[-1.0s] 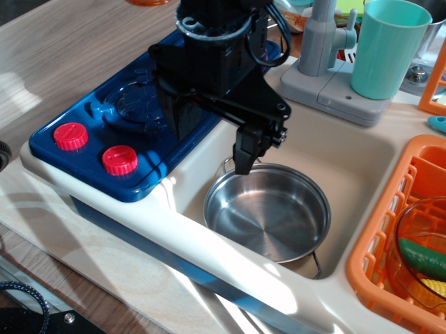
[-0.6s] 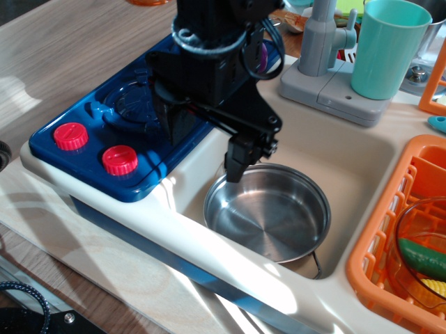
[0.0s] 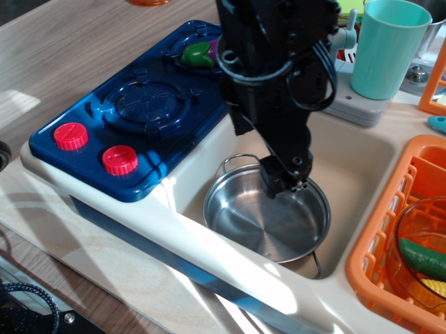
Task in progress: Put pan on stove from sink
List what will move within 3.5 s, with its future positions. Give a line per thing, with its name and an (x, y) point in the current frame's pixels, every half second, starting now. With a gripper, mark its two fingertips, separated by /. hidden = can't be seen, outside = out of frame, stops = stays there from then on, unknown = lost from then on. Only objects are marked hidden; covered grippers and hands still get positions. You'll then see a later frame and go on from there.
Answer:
silver metal pan: (267, 215) (267, 215) (267, 215) (279, 210) (278, 207) (275, 167) (258, 90) (190, 57)
black robot gripper: (270, 196)/(241, 134) (301, 193)/(284, 133) (313, 196)/(299, 142) (297, 211)/(288, 162) (285, 189)/(281, 168) (264, 138)/(263, 128) (241, 65)/(241, 54) (180, 32)/(181, 21)

